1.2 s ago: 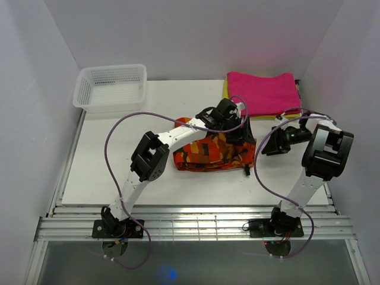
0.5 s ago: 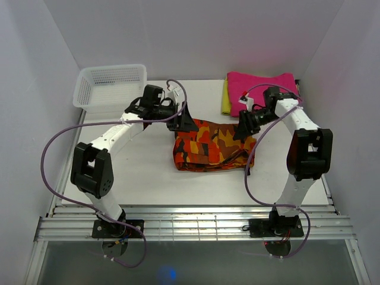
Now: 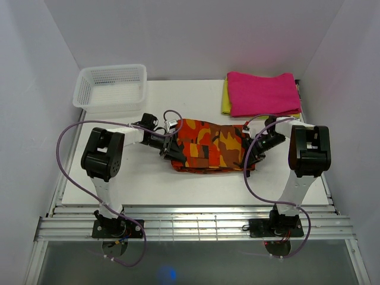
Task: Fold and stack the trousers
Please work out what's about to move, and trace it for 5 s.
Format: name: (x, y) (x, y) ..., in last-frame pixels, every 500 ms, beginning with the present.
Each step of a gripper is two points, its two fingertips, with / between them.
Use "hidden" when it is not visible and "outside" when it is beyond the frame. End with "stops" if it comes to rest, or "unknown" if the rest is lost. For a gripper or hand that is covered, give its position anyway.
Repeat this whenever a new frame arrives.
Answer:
orange camouflage trousers: (213, 147) (213, 148) (213, 148) (213, 149) (214, 149) (214, 149) (214, 149) (214, 149) (214, 149) (216, 141) (224, 119)
robot's left gripper: (183, 161)/(185, 158) (182, 162)/(186, 158) (183, 162)/(186, 157) (183, 137)/(187, 137) (185, 136)/(191, 134) (169, 121)/(179, 123) (155, 145)/(168, 142) (164, 157)/(175, 152) (175, 157)/(184, 151) (184, 148)/(184, 148) (193, 126)/(193, 126)
robot's right gripper: (242, 167)/(243, 167) (246, 166)/(248, 166) (247, 166)/(249, 166) (247, 140)/(252, 137) (241, 143)/(245, 143) (258, 127)/(273, 121) (251, 166)/(264, 169) (243, 161)/(253, 170) (247, 164)/(247, 164) (251, 147)/(252, 147) (258, 124)/(259, 124)

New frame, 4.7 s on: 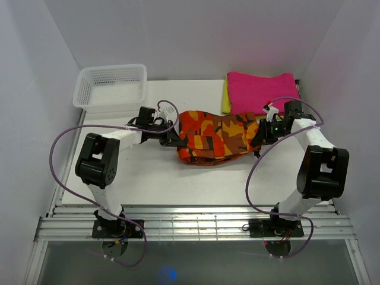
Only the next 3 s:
orange camouflage trousers: (217, 137) (231, 106) (261, 77) (262, 87) stops
robot's left gripper: (184, 145)/(184, 145) (199, 116)/(199, 116) (230, 91)/(230, 91) (227, 97)/(232, 100) (194, 96)/(204, 96) (153, 104)/(166, 104) (127, 143)/(143, 148)
robot's right gripper: (251, 144)/(252, 144) (262, 114)/(263, 114) (293, 87)/(295, 87) (294, 98)/(295, 98) (293, 96)/(311, 97) (300, 83)/(321, 80) (264, 154)/(278, 152)

